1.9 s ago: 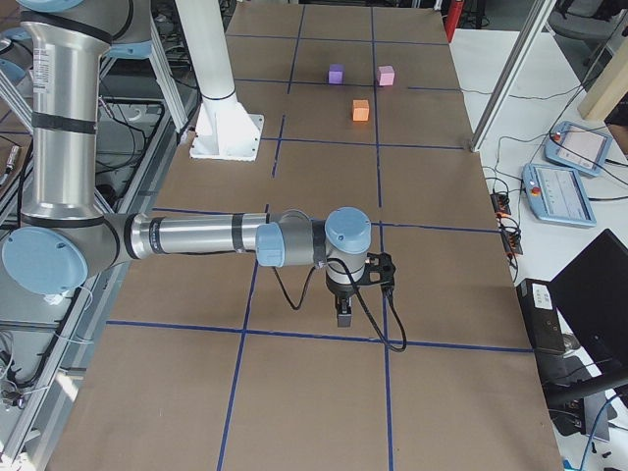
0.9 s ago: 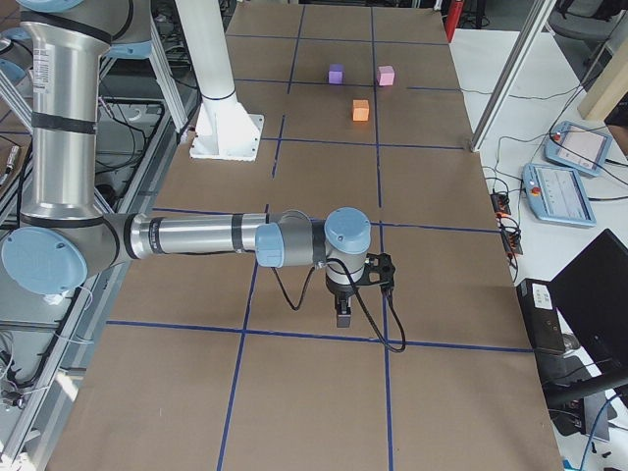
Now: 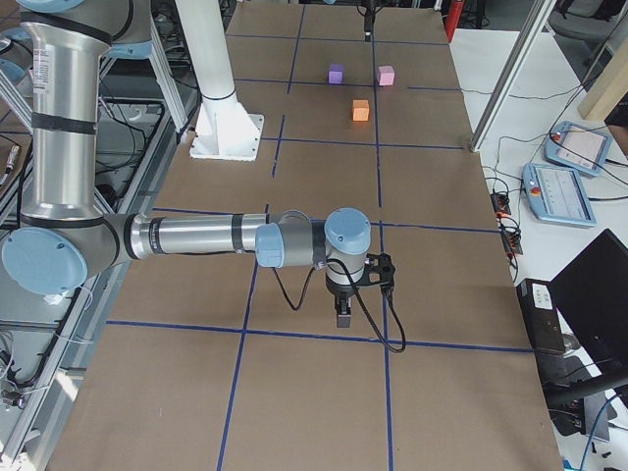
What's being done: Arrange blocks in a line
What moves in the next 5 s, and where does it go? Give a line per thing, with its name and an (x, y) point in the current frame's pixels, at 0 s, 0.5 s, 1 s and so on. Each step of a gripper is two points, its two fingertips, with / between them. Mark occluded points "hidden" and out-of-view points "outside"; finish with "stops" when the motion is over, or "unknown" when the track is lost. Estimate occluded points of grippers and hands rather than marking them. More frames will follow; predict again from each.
orange block: (360, 110) (360, 110) (360, 110) (360, 110) (360, 110) (360, 110) (361, 92) (359, 80) (357, 71) stops
right gripper: (368, 41)/(368, 35) (367, 67)/(367, 61) (366, 93)/(366, 86) (365, 107)/(365, 99) (364, 111)/(364, 103) (362, 115)/(362, 107) (362, 97)/(362, 89) (360, 84)/(360, 77) (358, 75)/(358, 68) stops

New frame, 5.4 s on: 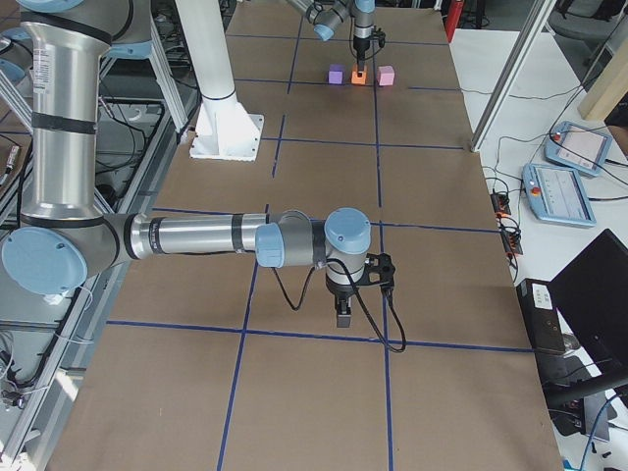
right gripper: (360, 77)/(360, 70) (370, 50)/(370, 44) (380, 23)/(380, 18) outside outside outside outside outside outside outside outside

